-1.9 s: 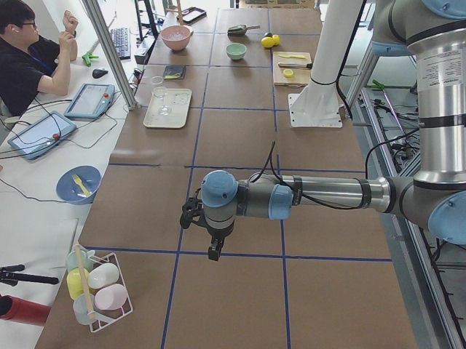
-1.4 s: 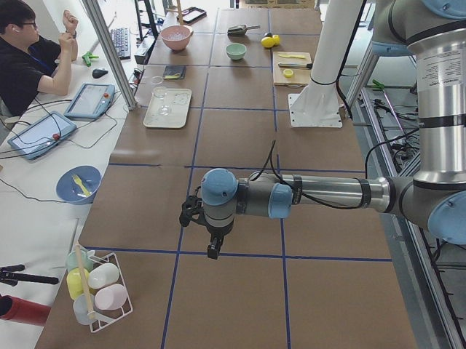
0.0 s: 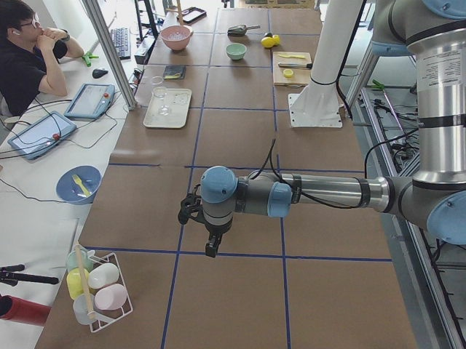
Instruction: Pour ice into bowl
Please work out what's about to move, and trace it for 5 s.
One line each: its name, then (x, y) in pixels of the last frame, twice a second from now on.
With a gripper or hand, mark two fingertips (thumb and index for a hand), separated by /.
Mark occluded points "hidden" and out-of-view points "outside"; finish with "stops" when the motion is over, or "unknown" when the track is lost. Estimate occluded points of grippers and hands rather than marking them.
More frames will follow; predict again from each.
green bowl: (236, 52) (236, 52) (236, 52) (235, 52) (234, 56) (229, 66) (225, 81) (226, 107) (227, 127) stops
human hand on the left: (44, 33)/(52, 33) (40, 34)/(48, 35) (37, 36)/(44, 37) stops
robot's left gripper: (214, 252)/(223, 226) (214, 251)/(223, 226) (213, 251)/(222, 225) (213, 250)/(222, 225) (213, 250)/(222, 225) (214, 250)/(223, 224) (214, 249)/(223, 224) (214, 247)/(223, 222) (215, 247)/(223, 221) (214, 246)/(223, 221) (209, 242)/(219, 217)
robot's right gripper: (225, 9)/(222, 4) (227, 27)/(222, 22) (231, 46)/(225, 41) (232, 52)/(228, 49) (230, 51)/(230, 51) (225, 58)/(225, 57) (222, 79)/(222, 79) (225, 106)/(225, 106) (227, 122)/(227, 122) (225, 123)/(225, 118) (206, 98)/(207, 89)

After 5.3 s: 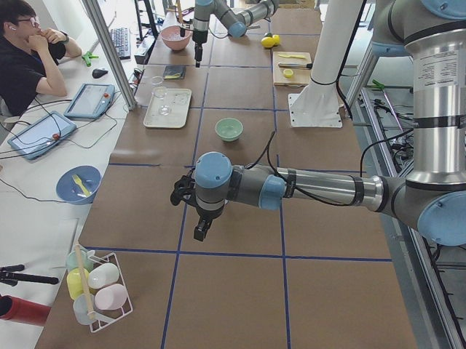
robot's left gripper: (203, 236)/(214, 212) (187, 216)/(201, 195) (156, 181)/(176, 165) (158, 162)/(174, 145) (193, 154)/(201, 137) (217, 169)/(219, 152) (222, 189)/(222, 171) (221, 192)/(221, 175) (220, 190)/(220, 174) (221, 197)/(223, 179) (223, 200)/(225, 182)
robot's right gripper: (198, 71)/(197, 64) (197, 29)/(193, 23) (210, 6)/(205, 0) (222, 2)/outside stops

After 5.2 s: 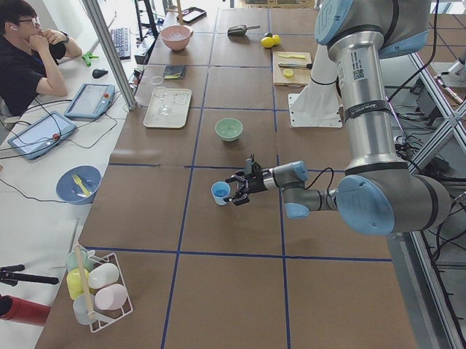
light blue cup: (221, 193) (221, 193) (220, 193) (220, 193) (219, 193) (219, 192) (217, 190) (216, 177) (215, 161) (214, 144) (214, 134)
robot's left gripper: (224, 199)/(226, 182) (225, 199)/(228, 182) (224, 199)/(227, 183) (221, 203)/(223, 187) (218, 205)/(220, 188) (215, 204)/(217, 188) (214, 202)/(215, 187) (211, 189)/(214, 178) (208, 164)/(215, 157) (205, 146)/(212, 141) (204, 138)/(211, 136)
robot's right gripper: (224, 3)/outside (224, 3)/outside (224, 3)/outside (224, 3)/outside (224, 3)/outside (223, 3)/outside (223, 3)/outside (224, 3)/outside (224, 3)/outside (232, 5)/outside (236, 5)/(234, 0)

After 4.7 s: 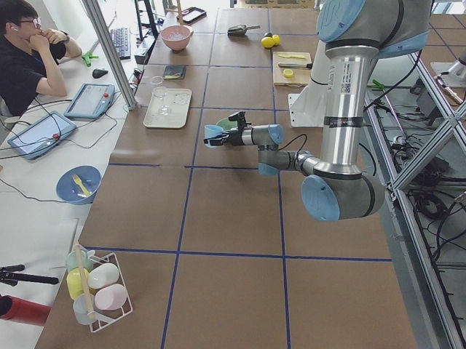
light blue cup: (213, 136) (214, 133) (215, 130) (216, 127) (216, 126) (216, 125) (217, 125) (220, 124) (223, 118) (226, 113) (226, 114)
robot's left gripper: (204, 141)/(212, 137) (203, 136)/(210, 137) (207, 130)/(214, 135) (209, 123)/(214, 132) (208, 120)/(213, 131) (209, 119)/(212, 132) (211, 118)/(214, 132) (213, 118)/(215, 131) (215, 110)/(218, 121) (218, 111)/(224, 114) (218, 118)/(225, 113)

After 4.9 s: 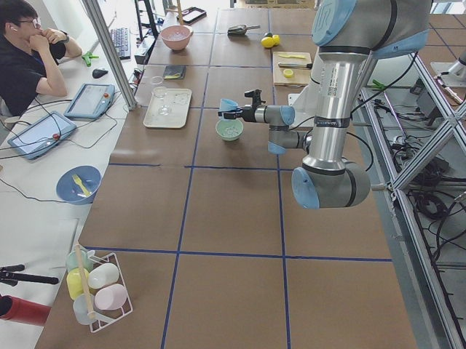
light blue cup: (228, 109) (221, 129) (216, 149) (215, 171) (215, 194) (216, 195) stops
robot's left gripper: (219, 115)/(226, 111) (215, 135)/(220, 127) (210, 167)/(213, 156) (210, 194)/(211, 181) (211, 204)/(211, 191) (211, 205)/(212, 192) (213, 208)/(214, 190) (215, 201)/(220, 183) (203, 191)/(211, 174) (181, 198)/(195, 185) (159, 218)/(176, 201)

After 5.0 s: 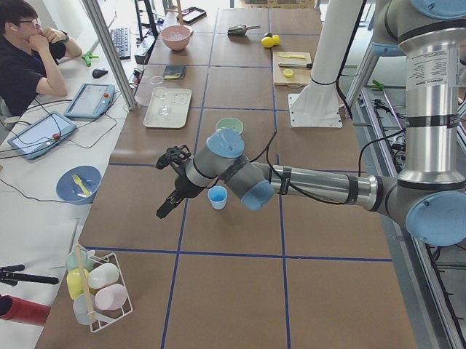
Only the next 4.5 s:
human hand on the left: (36, 35)/(43, 37) (36, 35)/(43, 37) (36, 35)/(43, 37) (36, 35)/(43, 37) (36, 35)/(43, 37) (36, 35)/(43, 37) (36, 36)/(43, 38) (42, 36)/(47, 37) (50, 36)/(54, 36) (58, 36)/(60, 34)
human hand on the right: (42, 34)/(40, 30) (42, 34)/(40, 30) (42, 34)/(40, 30) (42, 34)/(40, 30) (42, 34)/(40, 30) (43, 35)/(40, 31) (43, 35)/(41, 32) (44, 41)/(41, 37) (45, 48)/(42, 44) (46, 55)/(43, 52)
robot's left gripper: (159, 219)/(175, 202) (186, 245)/(194, 220) (209, 250)/(213, 223) (213, 253)/(216, 226) (214, 255)/(217, 228) (214, 255)/(217, 228) (211, 253)/(214, 226) (206, 249)/(210, 222) (202, 244)/(207, 218) (197, 236)/(203, 210)
robot's right gripper: outside outside (224, 4)/outside (220, 3)/outside (219, 4)/outside (219, 5)/outside (219, 8)/(215, 1) (218, 9)/(213, 1) (217, 16)/(211, 9) (215, 31)/(210, 26)

